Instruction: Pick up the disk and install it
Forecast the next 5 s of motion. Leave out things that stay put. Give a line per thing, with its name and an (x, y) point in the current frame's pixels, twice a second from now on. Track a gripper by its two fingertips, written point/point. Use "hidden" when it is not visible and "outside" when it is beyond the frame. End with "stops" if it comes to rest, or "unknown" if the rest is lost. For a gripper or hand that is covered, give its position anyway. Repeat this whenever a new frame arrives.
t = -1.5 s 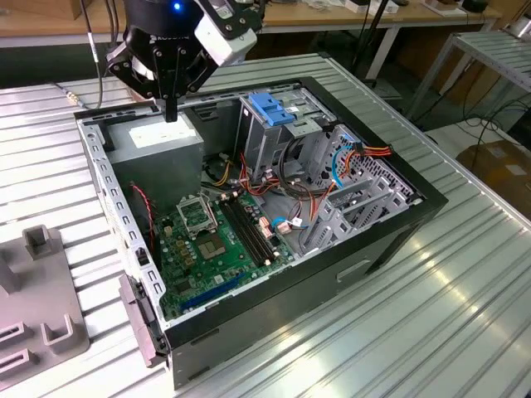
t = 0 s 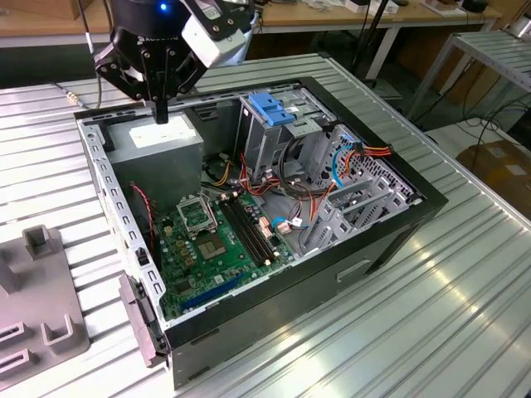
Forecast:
gripper: (164, 123)/(164, 123) (162, 123)/(162, 123) (159, 124)/(158, 124) (154, 125)/(154, 125) (150, 126)/(150, 126) (146, 127)/(146, 127) (142, 128)/(142, 128) (137, 129)/(137, 129) (133, 130)/(133, 130) (128, 131)/(128, 131) (121, 132)/(121, 132)

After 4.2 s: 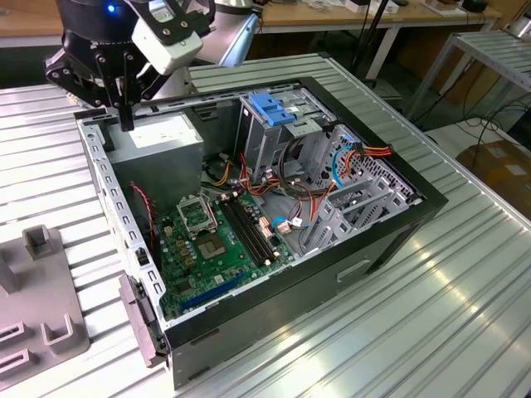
gripper: (130, 130)/(130, 130) (126, 131)/(126, 131) (118, 133)/(118, 133) (111, 134)/(111, 134) (104, 136)/(104, 136) (96, 138)/(96, 138) (87, 140)/(87, 140) (72, 143)/(72, 143) (50, 148)/(50, 148) (30, 153)/(30, 153) (6, 159)/(6, 159)

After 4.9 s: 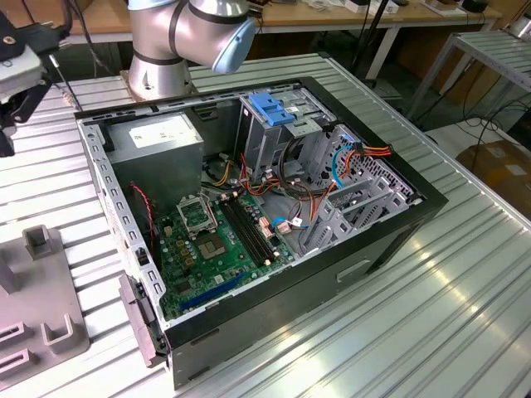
gripper: (11, 158)/(10, 158) outside outside outside outside outside outside stops

